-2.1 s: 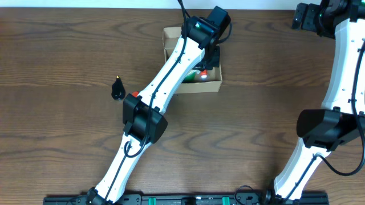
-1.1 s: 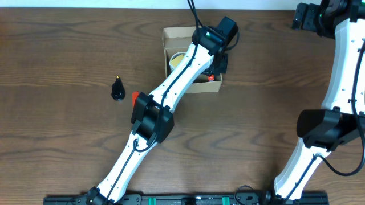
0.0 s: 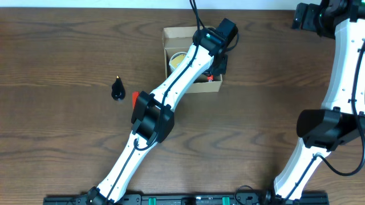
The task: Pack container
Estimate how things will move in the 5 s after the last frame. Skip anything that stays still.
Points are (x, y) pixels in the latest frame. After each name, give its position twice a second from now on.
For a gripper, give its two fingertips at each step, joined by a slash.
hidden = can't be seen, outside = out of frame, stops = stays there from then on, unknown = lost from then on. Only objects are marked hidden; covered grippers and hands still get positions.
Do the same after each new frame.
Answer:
robot's left gripper: (210, 70)/(213, 71) (206, 70)/(214, 72) (192, 47)/(204, 50) (125, 33)/(136, 33) (94, 67)/(109, 67) (102, 82)/(123, 81) (108, 92)/(129, 88) (109, 93)/(130, 88) (114, 93)/(131, 89) (118, 93)/(128, 90) (119, 93)/(128, 91)

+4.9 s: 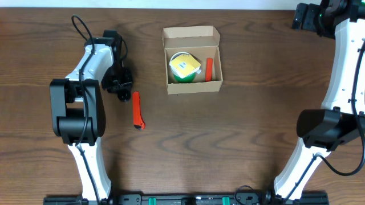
black teardrop correction tape: (123, 91) (122, 79) (150, 60) (183, 46) (198, 56) (208, 67) (212, 72) (216, 73) stops
robot's left gripper: (119, 93)/(128, 91) (118, 83)/(127, 81) (129, 48)/(138, 47) (184, 42)/(194, 43) (196, 55)/(205, 54) (204, 65)/(213, 64) (209, 71)/(217, 71) (203, 72)/(221, 72) (202, 62)/(215, 64) (163, 32)/(181, 35) (83, 45)/(112, 52)

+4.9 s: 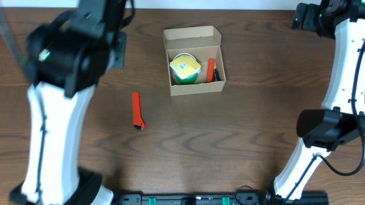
red utility knife: (137, 110) (137, 110) (137, 110) (137, 110) (137, 110) (138, 110) (138, 110) (137, 95) hidden hidden hidden
robot's left gripper: (85, 38)/(112, 43) (103, 84)/(130, 100) (115, 106)/(135, 107) (130, 105)/(148, 100) (131, 113)/(149, 108) (134, 112)/(146, 111) (137, 113)/(140, 113) (136, 103)/(139, 103) (135, 50)/(138, 51) (167, 45)/(168, 48) (188, 70)/(188, 73)

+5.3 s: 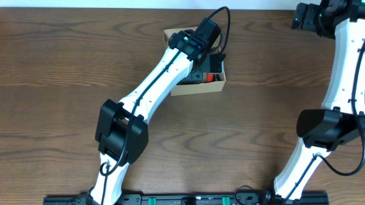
robot's left gripper: (191, 67)/(191, 70) (193, 67)/(194, 70) (192, 72)/(193, 75) (191, 74)/(192, 77) (193, 70)/(195, 79) (193, 67)/(195, 76) (160, 29)/(170, 41) (82, 45)/(102, 46) (92, 54)/(103, 52) (129, 53)/(129, 53) (143, 49)/(144, 49)
robot's right gripper: (294, 21)/(325, 29) (294, 21)/(325, 29) (294, 21)/(325, 29) (294, 21)/(325, 29) (294, 21)/(325, 29) (294, 21)/(325, 29) (294, 21)/(325, 29) (297, 12)/(327, 20) (289, 23)/(290, 23) (249, 41)/(249, 41) (232, 42)/(232, 42)

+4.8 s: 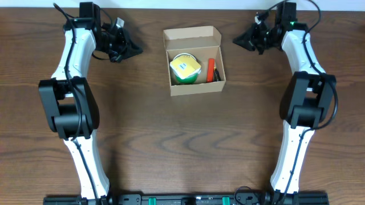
cardboard box: (194, 61) (194, 61) (195, 59) (195, 51) (197, 49) (197, 56) (197, 61) (196, 69) stops
robot's left gripper: (141, 51)/(142, 50) (151, 51)/(151, 51) (166, 52)/(166, 51) (167, 34)/(167, 34) (169, 22)/(169, 21) (175, 22)/(176, 22) (173, 27)/(173, 27) (170, 43)/(170, 43) (152, 24)/(153, 24) (147, 20)/(147, 20) (144, 19)/(144, 19)
robot's right gripper: (235, 40)/(235, 40) (226, 46)/(226, 46) (214, 44)/(214, 44) (214, 33)/(214, 33) (214, 22)/(214, 22) (206, 2)/(206, 2) outside outside outside outside outside

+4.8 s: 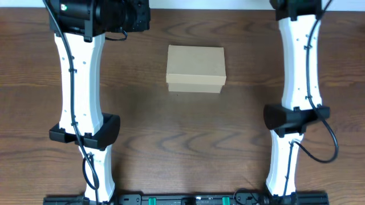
robot's left gripper: (146, 19)/(147, 19) (145, 21)/(146, 21) (175, 55)/(176, 55) (175, 60)/(176, 60) (173, 74)/(173, 74) (172, 75)/(172, 75) (132, 47)/(133, 47) (56, 30)/(93, 30) (49, 35)/(93, 34) stops
robot's right gripper: outside (224, 18)/(224, 18) (223, 41)/(223, 41) (214, 61)/(214, 61) (213, 64)/(213, 64) (212, 66)/(212, 66) (251, 13)/(251, 13) outside outside stops

